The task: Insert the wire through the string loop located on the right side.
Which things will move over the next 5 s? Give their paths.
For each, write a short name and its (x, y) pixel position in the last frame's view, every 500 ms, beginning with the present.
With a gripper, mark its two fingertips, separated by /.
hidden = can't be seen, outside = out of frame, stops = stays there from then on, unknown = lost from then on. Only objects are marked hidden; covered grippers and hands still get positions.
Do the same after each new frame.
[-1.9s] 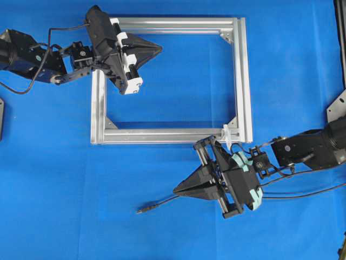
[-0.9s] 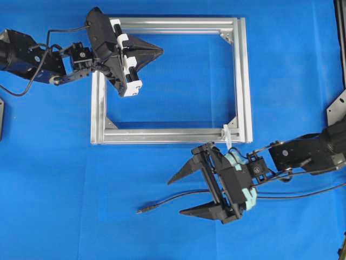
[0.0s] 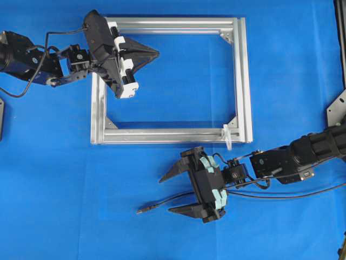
black wire with plug: (241, 196) (240, 193) (240, 193) (241, 191) (242, 191) (242, 191) (246, 188) (259, 182) (280, 171) (290, 159) (289, 144)
robot's right gripper: (169, 213)/(160, 181) (163, 199)/(162, 197) (163, 199)/(163, 198) (168, 197)/(167, 196) (168, 196)/(168, 195) (169, 196)/(168, 195) (169, 196)/(168, 195) (205, 187)/(205, 186) (250, 174)/(250, 174) (266, 166)/(266, 165) (263, 141)/(263, 140)

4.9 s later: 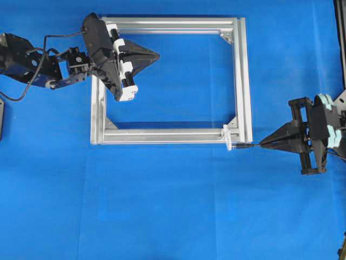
black wire with plug: (289, 145) (289, 140) (289, 139) (289, 139) (289, 139) (289, 139) (283, 141) (276, 144) (271, 146) stops
robot's left gripper: (157, 56)/(158, 58) (158, 57)/(158, 59) (158, 57)/(158, 59) (158, 57)/(158, 59) (158, 57)/(158, 59) (158, 57)/(158, 59) (158, 56)/(159, 58) (159, 58)/(159, 60) (164, 90)/(164, 92) (161, 149)/(161, 152) (179, 148)/(179, 150)
robot's right gripper: (263, 144)/(263, 143) (264, 137)/(264, 136) (264, 137)/(264, 136) (264, 137)/(264, 136) (264, 137)/(264, 136) (264, 137)/(264, 137) (246, 139)/(246, 138) (228, 141)/(228, 140) stops

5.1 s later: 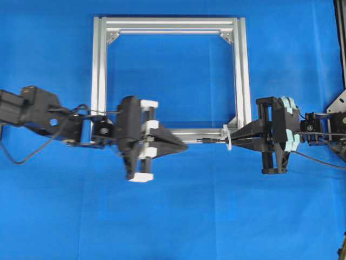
robot's left gripper: (188, 147)/(188, 149) (218, 144)/(218, 146) (218, 142)/(218, 146) (218, 125)/(217, 160) (214, 126)/(215, 160) (215, 126)/(215, 159) (213, 126)/(213, 159) (214, 126)/(214, 159) (214, 137)/(214, 148) (214, 141)/(214, 146) (214, 141)/(214, 146)
robot's right gripper: (228, 141)/(228, 140) (228, 141)/(228, 140) (228, 141)/(228, 140) (228, 141)/(228, 140) (228, 141)/(228, 140) (228, 141)/(228, 140) (228, 141)/(228, 140) (228, 141)/(228, 140) (228, 141)/(228, 140) (229, 142)/(229, 141) (233, 158)/(233, 122)

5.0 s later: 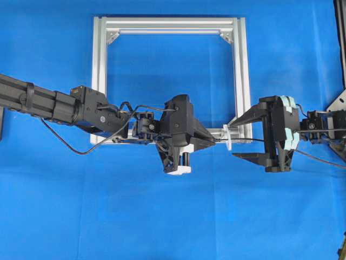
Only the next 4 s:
black wire with plug: (271, 144) (267, 145) (242, 148) (214, 142) (204, 140) (207, 139) stops
robot's left gripper: (214, 141)/(214, 146) (204, 140)/(204, 145) (151, 133)/(151, 138) (96, 126)/(95, 131) (78, 129)/(77, 133) (81, 121)/(78, 143) (82, 116)/(79, 147) (87, 109)/(83, 143) (87, 109)/(83, 142)
robot's right gripper: (233, 158)/(233, 122) (233, 158)/(233, 122) (234, 158)/(233, 122) (233, 158)/(233, 122) (233, 158)/(232, 122) (233, 158)/(232, 122) (235, 160)/(233, 123) (243, 153)/(239, 113) (242, 152)/(239, 113)

